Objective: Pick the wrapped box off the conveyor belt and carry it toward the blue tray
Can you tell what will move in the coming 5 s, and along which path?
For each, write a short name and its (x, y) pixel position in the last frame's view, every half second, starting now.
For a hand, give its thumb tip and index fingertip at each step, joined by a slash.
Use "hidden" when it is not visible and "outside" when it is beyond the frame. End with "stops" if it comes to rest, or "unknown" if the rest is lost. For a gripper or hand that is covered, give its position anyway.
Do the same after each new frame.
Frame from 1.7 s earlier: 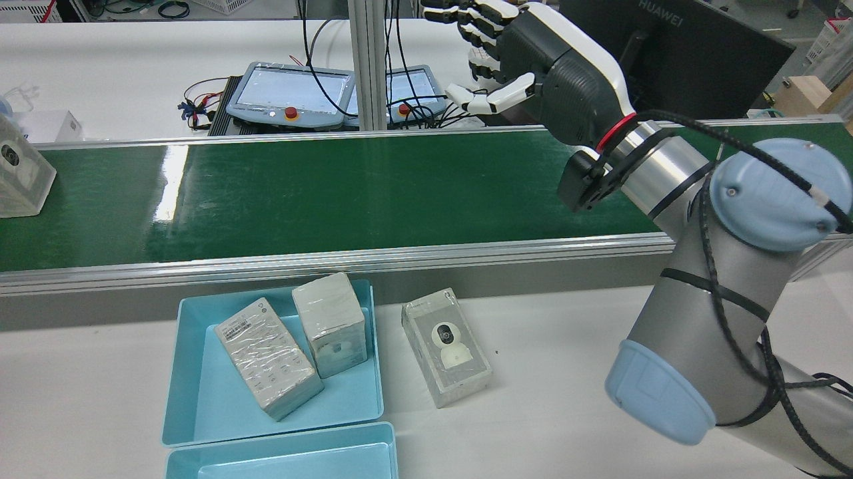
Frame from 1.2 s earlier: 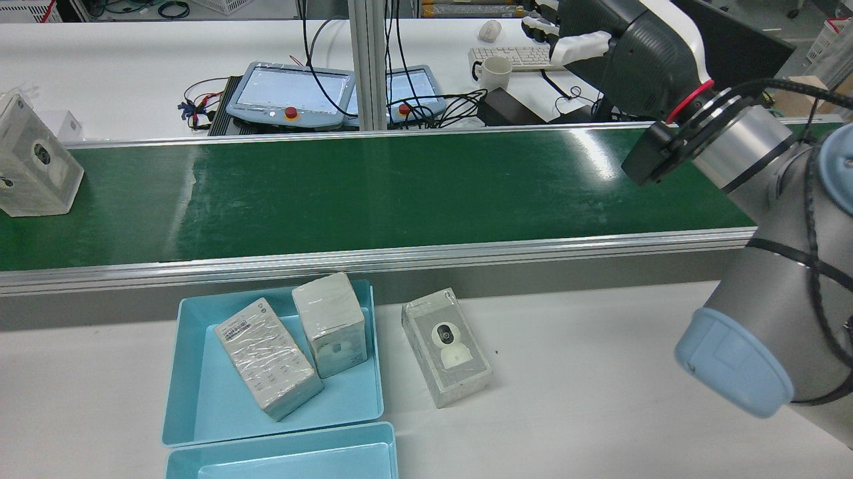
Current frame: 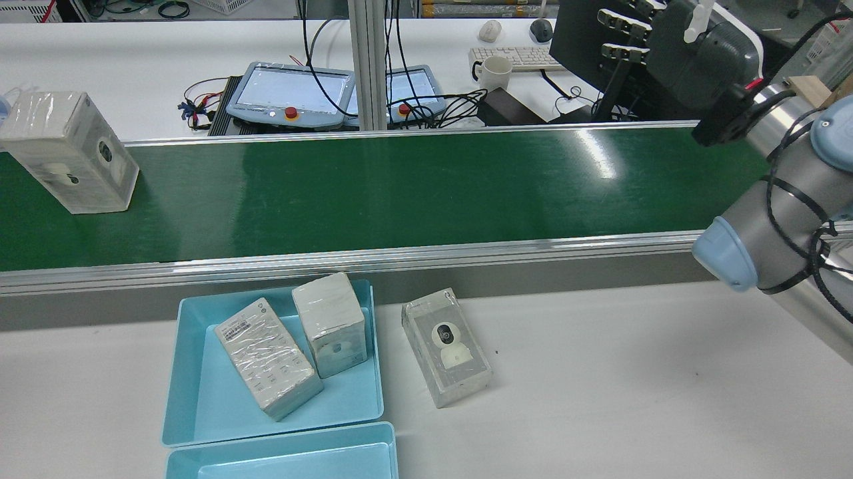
large plastic-wrapped white box: (69, 152) (98, 151) (127, 150) (156, 149) (179, 147) (207, 146) (238, 145) (266, 144) (290, 144) (309, 142) (332, 141)
five-fingered robot hand: (688, 39)/(624, 0) (641, 54)/(596, 0) (594, 70)/(568, 0) (557, 85)/(544, 2) (558, 91)/(542, 9) (552, 94)/(537, 12) (544, 101)/(529, 21) (537, 108)/(521, 33) (535, 109)/(518, 36) (533, 109)/(516, 38) (527, 112)/(509, 42)

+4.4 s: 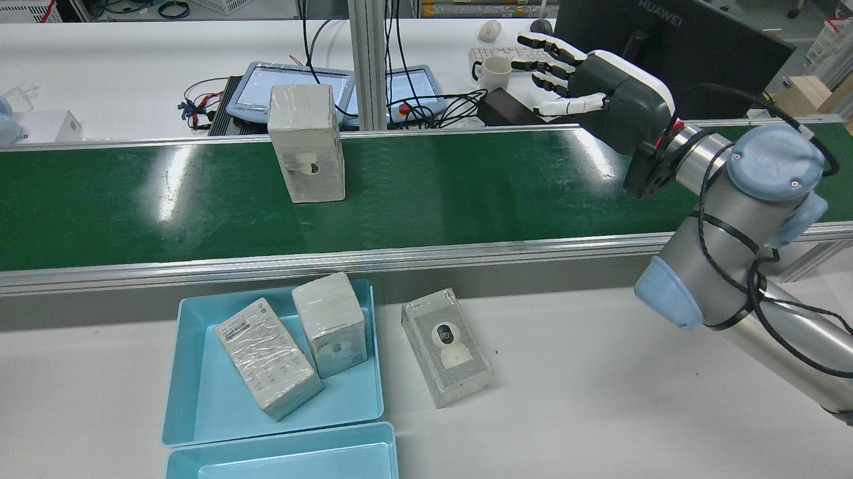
large plastic-wrapped white box: (307, 142) (328, 141) (357, 140) (387, 139) (416, 138) (431, 137) (454, 137) (436, 151) (404, 169) (371, 188) (317, 296)
five-fingered robot hand: (533, 109)/(517, 37) (529, 110)/(510, 41) (515, 120)/(499, 48) (501, 131)/(488, 54) (487, 141)/(476, 61) (481, 139)/(471, 63) (474, 133)/(462, 65) (446, 143)/(433, 73) (412, 157)/(396, 84) (378, 172)/(360, 95) (314, 306)/(295, 211)

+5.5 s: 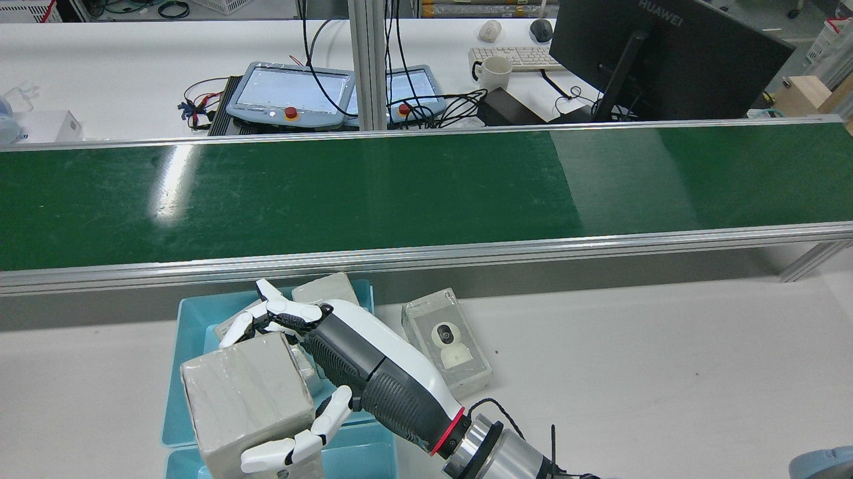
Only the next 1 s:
large plastic-wrapped white box: (256, 420) (266, 422) (277, 423)
five-fingered robot hand: (243, 460)/(221, 346) (245, 467)/(215, 330) (248, 474)/(208, 314)

